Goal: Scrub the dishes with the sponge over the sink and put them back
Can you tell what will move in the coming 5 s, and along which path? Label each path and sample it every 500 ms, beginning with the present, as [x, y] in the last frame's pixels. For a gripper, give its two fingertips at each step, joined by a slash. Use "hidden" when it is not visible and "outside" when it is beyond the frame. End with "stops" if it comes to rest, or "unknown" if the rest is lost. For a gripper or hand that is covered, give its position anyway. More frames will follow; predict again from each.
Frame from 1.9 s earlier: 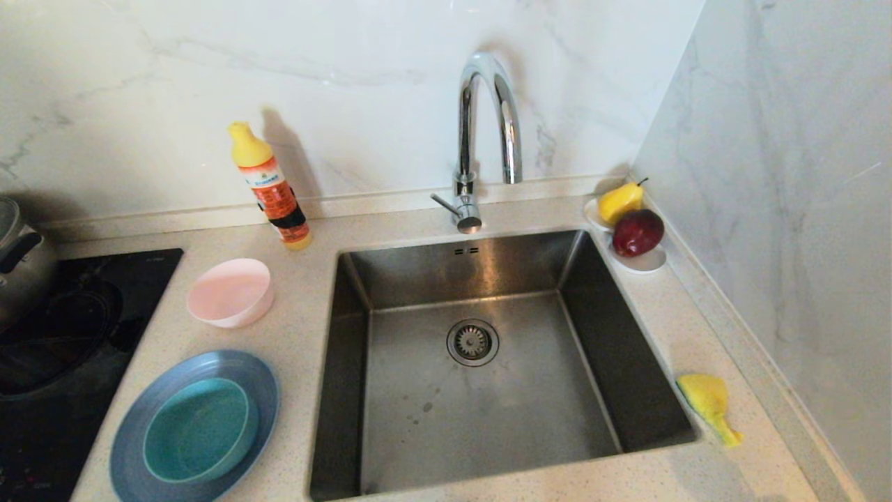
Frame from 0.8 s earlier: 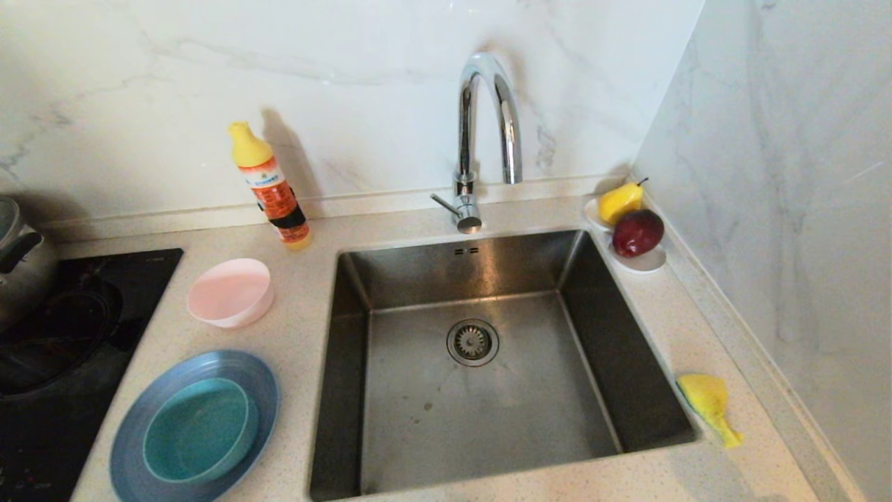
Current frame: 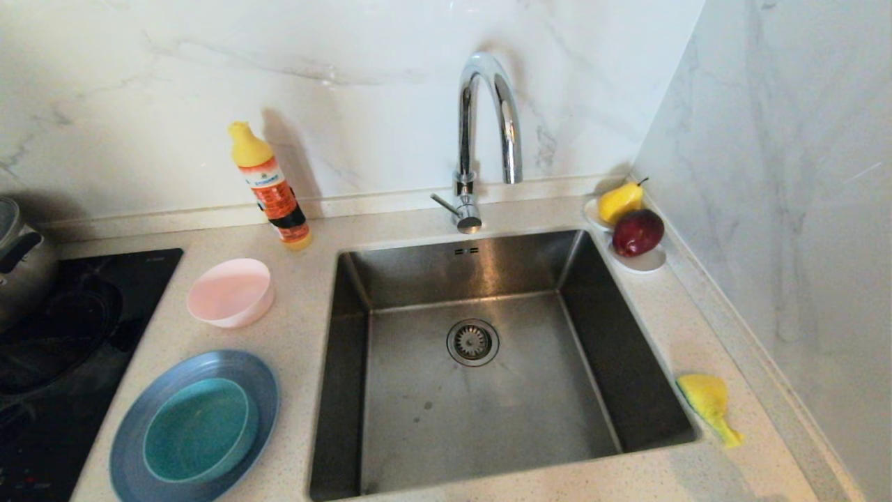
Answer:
robot's left gripper: [21, 410]/[23, 411] [176, 289]/[177, 289] [205, 283]/[248, 275] [219, 257]/[274, 246] [234, 245]/[292, 234] [245, 236]/[301, 226] [251, 226]/[307, 218] [258, 224]/[313, 216] [260, 219]/[314, 211] [268, 212]/[314, 206] [283, 210]/[308, 206]

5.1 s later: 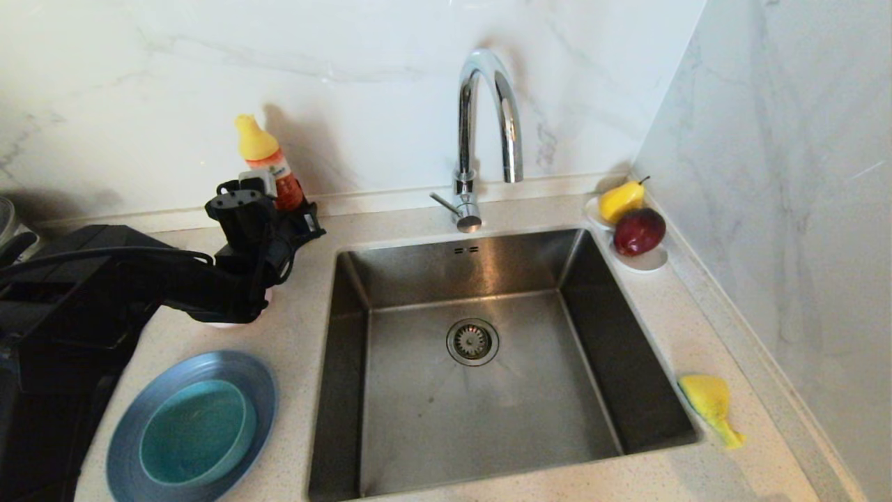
yellow dish soap bottle with orange label: [275, 180] [259, 166] [232, 127] [220, 81] [215, 30] [269, 16] [414, 24] [572, 44] [711, 112] [750, 200] [730, 275]
robot's left gripper: [283, 209]/[308, 206] [271, 199]/[297, 195] [254, 174]/[284, 169] [240, 139]/[280, 134] [232, 88]/[286, 93] [268, 14]/[330, 17] outside [543, 68]/[615, 89] [614, 155]/[679, 185] [646, 238]/[693, 276] [617, 284]/[647, 323]

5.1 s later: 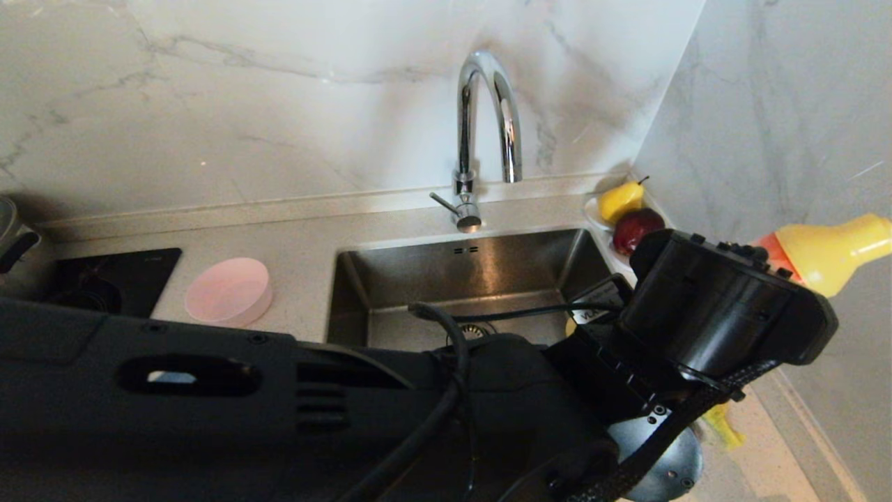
yellow dish soap bottle with orange label: [726, 284] [712, 342] [682, 368] [650, 380] [638, 386] [632, 390] [628, 394] [631, 390] [635, 384] [630, 380] [626, 376]
robot's left gripper: [616, 290]/[644, 329] [614, 317]/[629, 357] [596, 333]/[604, 371] [578, 344]/[581, 379] [573, 351]/[574, 383] [571, 353]/[571, 384] [569, 358]/[567, 388] [569, 360]/[566, 389] [575, 345]/[569, 375] [571, 342]/[564, 371] [564, 337]/[559, 366]

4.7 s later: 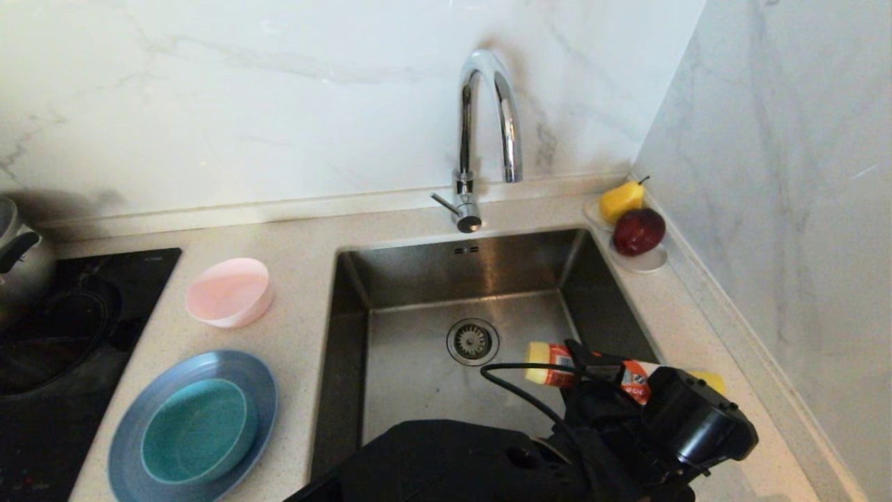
yellow dish soap bottle with orange label: [627, 379] [625, 374] [622, 369] [624, 358] [686, 270] [652, 184] [508, 101] [363, 18] [298, 44] [253, 97] [219, 147]
robot's left gripper: [568, 342]/[562, 370] [564, 334]/[560, 362] [564, 332]/[560, 361] [565, 329]/[564, 358] [594, 280]/[608, 309] [632, 157]/[669, 188] outside/[646, 17] outside [159, 22]/[213, 13] [171, 156]/[214, 146] [221, 203]/[255, 193]

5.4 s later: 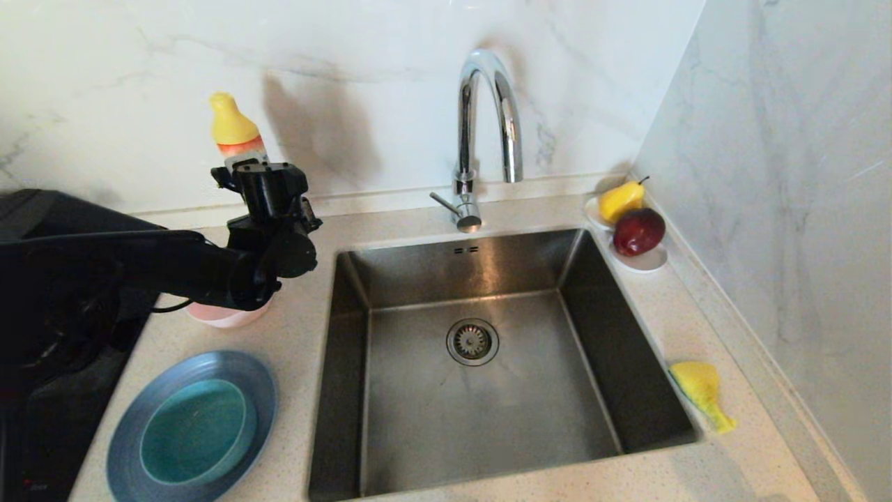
yellow dish soap bottle with orange label: [254, 169] [271, 182] [273, 188] [271, 191] [269, 192] [261, 195] stops
robot's left gripper: [252, 216]/[282, 207] [268, 223]/[296, 213] [269, 225]/[295, 214] [264, 228]/[291, 217] [263, 230]/[290, 219] [255, 234]/[297, 217] [239, 216]/[291, 194] [179, 158]/[248, 129] [110, 98]/[172, 73] [156, 67]/[157, 66] [311, 135]/[312, 135]

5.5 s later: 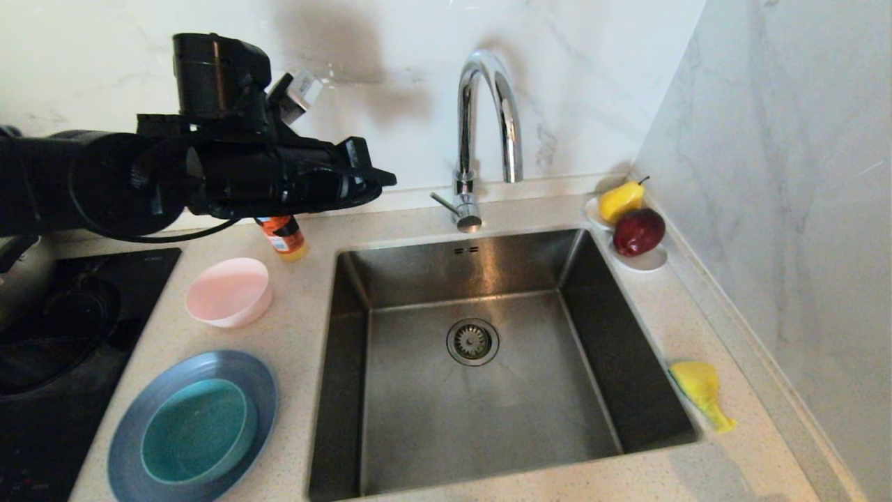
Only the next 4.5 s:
robot's left gripper: [389, 179]/[390, 178] [421, 192]/[421, 192] [429, 198]/[429, 197] [430, 205]/[430, 204] [429, 190]/[429, 190] [427, 174]/[428, 174] [432, 183]/[433, 183] [433, 195]/[434, 195] [435, 202]/[435, 202] [417, 173]/[418, 173]

